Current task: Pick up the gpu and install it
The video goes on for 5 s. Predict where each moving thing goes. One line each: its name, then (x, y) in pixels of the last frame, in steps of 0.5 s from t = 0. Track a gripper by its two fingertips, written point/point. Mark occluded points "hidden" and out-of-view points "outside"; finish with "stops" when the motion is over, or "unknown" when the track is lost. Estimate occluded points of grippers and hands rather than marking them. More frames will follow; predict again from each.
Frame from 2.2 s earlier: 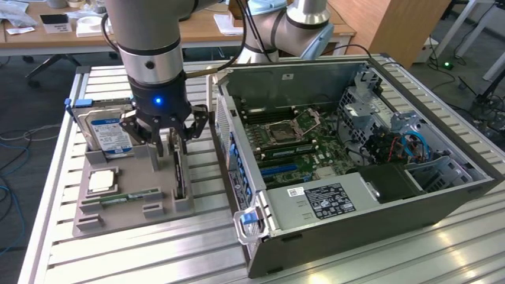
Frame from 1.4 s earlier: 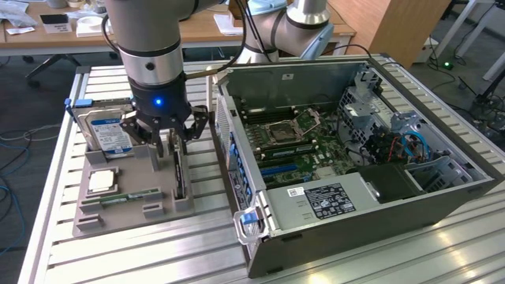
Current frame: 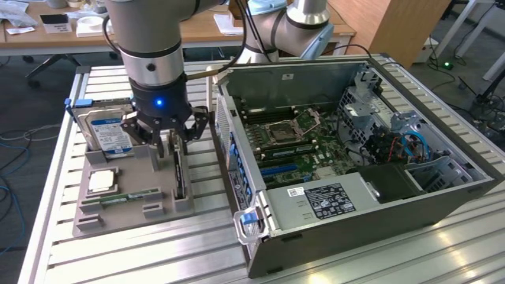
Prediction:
gripper: (184, 152)/(163, 154) (185, 153)/(163, 155) (186, 155)/(165, 157) (186, 158)/(165, 160) (186, 160)/(166, 163) stops

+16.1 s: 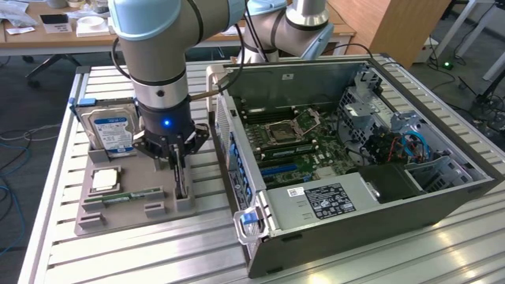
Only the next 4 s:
graphics card: (180, 170) (179, 168) (178, 164) (177, 159) (176, 155) (176, 155) (176, 154) stops
gripper: (182, 165)/(173, 166) (181, 163)/(173, 164) (181, 159)/(172, 160) (180, 154)/(171, 156) (180, 150)/(170, 151) (179, 149)/(170, 150) stops

